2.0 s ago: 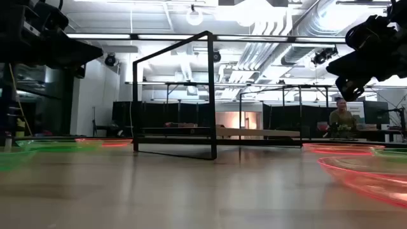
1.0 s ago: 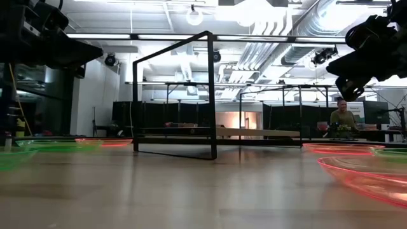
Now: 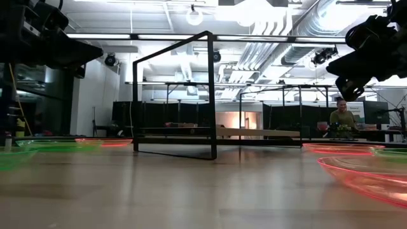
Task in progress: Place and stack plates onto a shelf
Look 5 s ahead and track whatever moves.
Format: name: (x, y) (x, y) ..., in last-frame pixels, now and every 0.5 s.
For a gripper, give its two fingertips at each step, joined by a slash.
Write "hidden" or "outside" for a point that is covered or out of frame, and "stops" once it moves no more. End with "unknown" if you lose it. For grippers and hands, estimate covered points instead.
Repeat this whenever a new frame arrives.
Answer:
robot's right gripper: (329, 69)/(327, 71) (329, 69)/(327, 71) (329, 69)/(327, 71) (329, 69)/(327, 71) (329, 69)/(327, 71) (329, 69)/(327, 71) (329, 69)/(327, 71) (329, 69)/(327, 71) (320, 50)/(319, 52) (301, 65)/(302, 68) (350, 121)/(370, 125)

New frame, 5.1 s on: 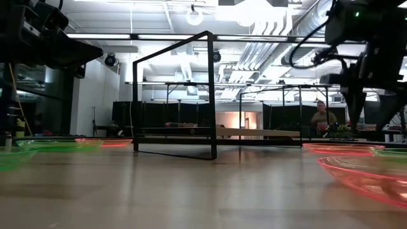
translucent pink plate: (343, 149) (343, 149) (343, 149) (343, 149) (343, 149) (337, 149) (331, 149) (325, 149) stops
robot's right gripper: (355, 127)/(377, 130) (358, 134)/(380, 135) (373, 140)/(400, 141) (368, 148)/(394, 148) (360, 150)/(384, 152) (375, 149)/(377, 149) (372, 129)/(372, 129) (375, 110)/(375, 110) (360, 127)/(363, 128) (347, 147)/(368, 153) (347, 152)/(359, 156)

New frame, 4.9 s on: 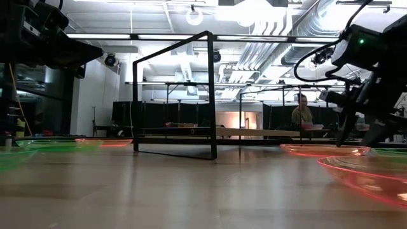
translucent pink plate: (325, 151) (326, 151) (321, 151) (321, 151) (321, 151) (324, 151) (327, 141) (332, 125) (336, 108) (296, 75) (257, 107)
robot's right gripper: (342, 150)/(360, 156) (362, 152)/(362, 152) (363, 123)/(363, 123) (335, 129)/(346, 135) (324, 141)/(335, 147) (323, 135)/(333, 139) (331, 148)/(342, 151) (339, 156)/(340, 156) (356, 131)/(356, 131) (295, 86)/(295, 86) (285, 107)/(285, 107)

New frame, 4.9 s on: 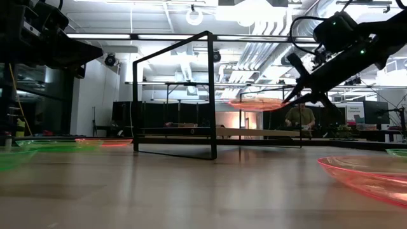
translucent pink plate: (258, 104) (257, 115) (256, 120) (255, 120) (256, 122) (257, 125) stops
robot's left gripper: (103, 53)/(103, 53) (103, 53)/(103, 53) (103, 53)/(103, 53) (103, 53)/(103, 53) (103, 53)/(103, 53) (103, 53)/(103, 53) (103, 53)/(103, 53) (103, 53)/(103, 53) (103, 23)/(103, 23) (109, 1)/outside (121, 91)/(128, 87)
robot's right gripper: (282, 106)/(282, 106) (282, 115)/(282, 115) (277, 120)/(277, 120) (278, 119)/(278, 119) (276, 118)/(280, 121) (275, 118)/(284, 125) (286, 108)/(295, 115) (270, 44)/(274, 55) outside/(270, 2) outside/(270, 4) (270, 1)/(269, 14)

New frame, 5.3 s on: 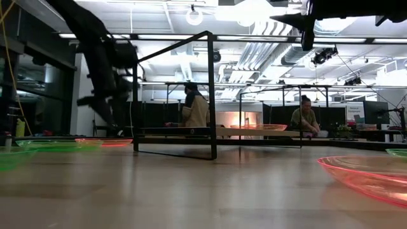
translucent pink plate: (104, 142) (104, 142) (104, 142) (103, 142) (114, 126) (152, 92) (200, 68) (244, 79) (250, 94) (256, 109) (257, 115)
robot's left gripper: (111, 128)/(120, 126) (111, 141)/(120, 142) (107, 147)/(115, 149) (112, 146)/(114, 147) (130, 116)/(130, 116) (157, 73)/(157, 73) (205, 47)/(205, 47) (248, 70)/(248, 70) (256, 98)/(256, 98) (252, 100)/(253, 101) (251, 97)/(255, 100)
robot's right gripper: (270, 3)/(269, 16) (270, 5)/(269, 19) (270, 7)/(269, 20) (270, 6)/(269, 20) (270, 6)/(269, 20) (270, 6)/(269, 20) outside/(270, 8) outside outside outside outside

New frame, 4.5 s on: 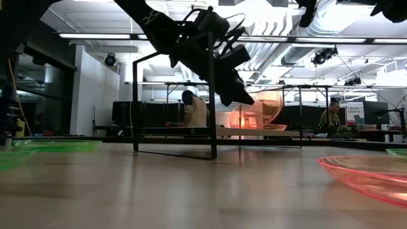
translucent pink plate: (256, 109) (257, 115) (258, 121) (259, 123) (259, 123) (259, 123) (259, 123) (259, 125) stops
robot's left gripper: (252, 100)/(253, 101) (251, 97)/(255, 100) (237, 51)/(242, 48) outside outside outside stops
robot's right gripper: outside outside outside/(270, 11) (265, 69)/(266, 70) (265, 115)/(265, 115) (265, 115)/(265, 115) (272, 120)/(272, 120) (275, 122)/(275, 122) (273, 121)/(273, 121) (266, 89)/(266, 89) (270, 61)/(270, 61)

